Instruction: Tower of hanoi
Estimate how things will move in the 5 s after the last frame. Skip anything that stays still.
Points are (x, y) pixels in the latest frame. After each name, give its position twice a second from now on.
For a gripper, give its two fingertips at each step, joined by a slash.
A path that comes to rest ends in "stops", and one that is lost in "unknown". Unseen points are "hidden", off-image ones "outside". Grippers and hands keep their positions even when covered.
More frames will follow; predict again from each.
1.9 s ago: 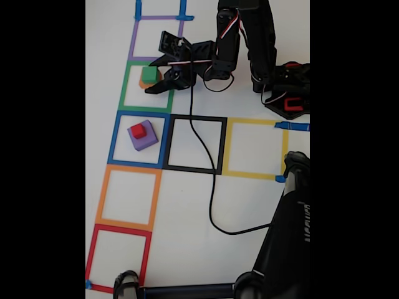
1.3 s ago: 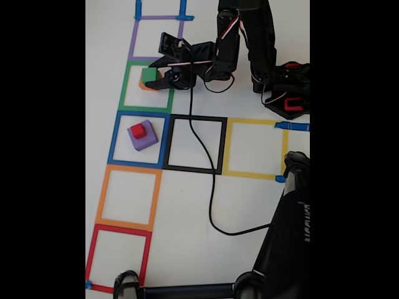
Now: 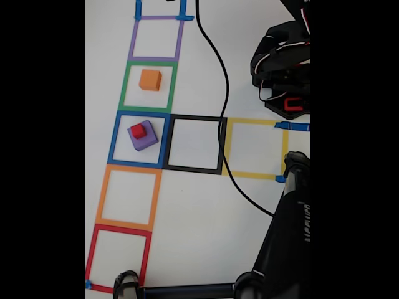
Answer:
green cube: hidden hidden (168, 14) (164, 21) (160, 31) (157, 37) stops
black robot gripper: outside outside (173, 7)/(162, 22) (169, 14)/(158, 29) (163, 23)/(154, 38) (160, 29)/(151, 45) (160, 29)/(150, 48) (159, 21)/(151, 37) (164, 12)/(160, 24) (171, 11)/(170, 21) (171, 33)/(172, 42)

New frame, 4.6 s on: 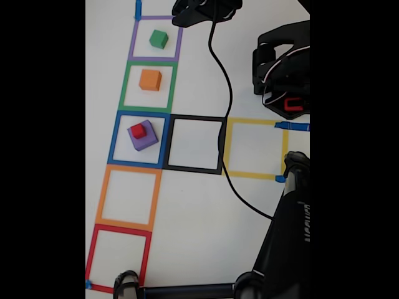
small red cube: (138, 131) (138, 131) (138, 131) (138, 131) (138, 131) (138, 131) (138, 131) (138, 129) (137, 125) (144, 110) (161, 68)
black robot gripper: (173, 13)/(173, 22) (171, 38)/(172, 47) (147, 76)/(152, 102) (146, 93)/(152, 124) (144, 101)/(150, 132) (136, 113)/(143, 143) (134, 118)/(140, 145) (132, 121)/(137, 141) (133, 119)/(135, 133) (140, 104)/(143, 119) (157, 62)/(158, 78)

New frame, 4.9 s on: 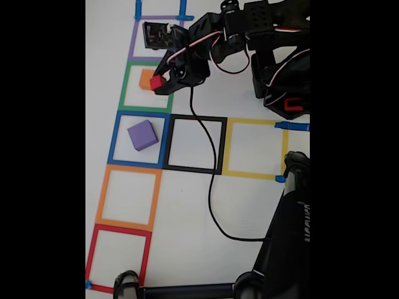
small red cube: (158, 83) (176, 9) hidden (167, 4) (163, 12) (158, 21) (158, 28) (157, 29) (155, 31) stops
black robot gripper: (153, 77)/(155, 92) (174, 3)/(171, 20) outside (171, 0)/(162, 12) (166, 5)/(156, 18) (160, 14)/(151, 27) (160, 21)/(151, 34) (159, 22)/(150, 36) (158, 23)/(149, 38) (157, 21)/(148, 38) (159, 18)/(152, 32)

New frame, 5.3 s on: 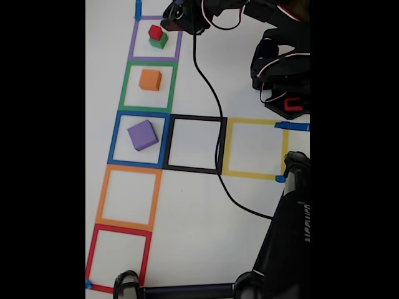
orange cube: (150, 80) (150, 80) (150, 80) (150, 80) (150, 80) (150, 80) (150, 80) (150, 80) (150, 79) (149, 80) (145, 69)
black robot gripper: (163, 16)/(161, 24) (188, 3)/(186, 11) (176, 25)/(170, 53) (164, 46)/(158, 81) (159, 53)/(153, 88) (157, 58)/(151, 92) (154, 63)/(150, 97) (153, 66)/(149, 97) (152, 67)/(148, 92) (152, 69)/(148, 90) (148, 57)/(143, 80)

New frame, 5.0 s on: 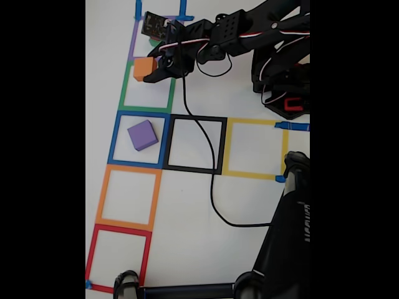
orange cube: (145, 69) (145, 62) (166, 47) (155, 86) (138, 115) (138, 125) (140, 130) stops
black robot gripper: (148, 57)/(143, 80) (146, 48)/(144, 74) (166, 30)/(170, 62) (154, 70)/(159, 98) (137, 102)/(142, 126) (136, 113)/(141, 136) (138, 117)/(144, 140) (139, 117)/(144, 142) (138, 117)/(144, 143) (142, 104)/(148, 127) (154, 71)/(157, 87)

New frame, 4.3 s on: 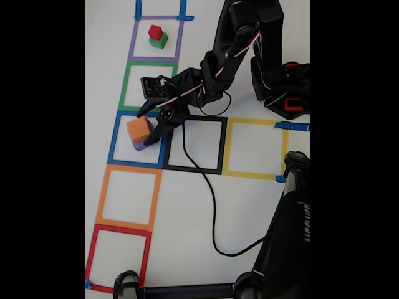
black robot gripper: (137, 116)/(144, 143) (149, 84)/(153, 103) (162, 52)/(163, 63) (167, 33)/(164, 46) (168, 24)/(159, 45) (169, 15)/(155, 43) (165, 14)/(149, 46) (159, 17)/(144, 48) (158, 22)/(146, 43) (154, 24)/(147, 37) (150, 24)/(143, 36)

